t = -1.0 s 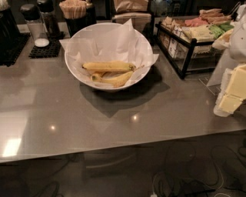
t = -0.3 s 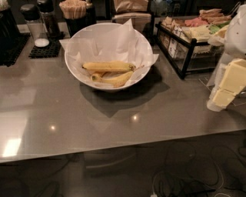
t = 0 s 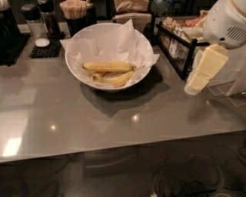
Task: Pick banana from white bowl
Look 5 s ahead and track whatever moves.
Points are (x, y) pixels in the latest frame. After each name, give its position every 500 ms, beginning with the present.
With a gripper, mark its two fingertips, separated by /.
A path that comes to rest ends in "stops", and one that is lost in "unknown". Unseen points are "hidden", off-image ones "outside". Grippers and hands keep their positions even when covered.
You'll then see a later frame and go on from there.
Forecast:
robot gripper: (191, 91)/(191, 82) (171, 79)/(172, 70) (161, 74)/(161, 65) (145, 70)/(145, 62) (130, 66)/(130, 58) (121, 67)/(121, 58) (116, 66)/(116, 57) (114, 67)/(115, 57) (110, 75)/(112, 63) stops

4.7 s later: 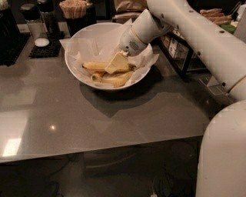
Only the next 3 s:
long yellow banana: (109, 67) (109, 67) (109, 67) (110, 67) (114, 58) (118, 50) (121, 51)
robot gripper: (108, 73)/(110, 63) (110, 75)/(112, 64) (111, 75)/(113, 64) (113, 74)/(115, 64) (117, 65)/(118, 55) (122, 57)/(122, 46) (125, 59)/(125, 47)

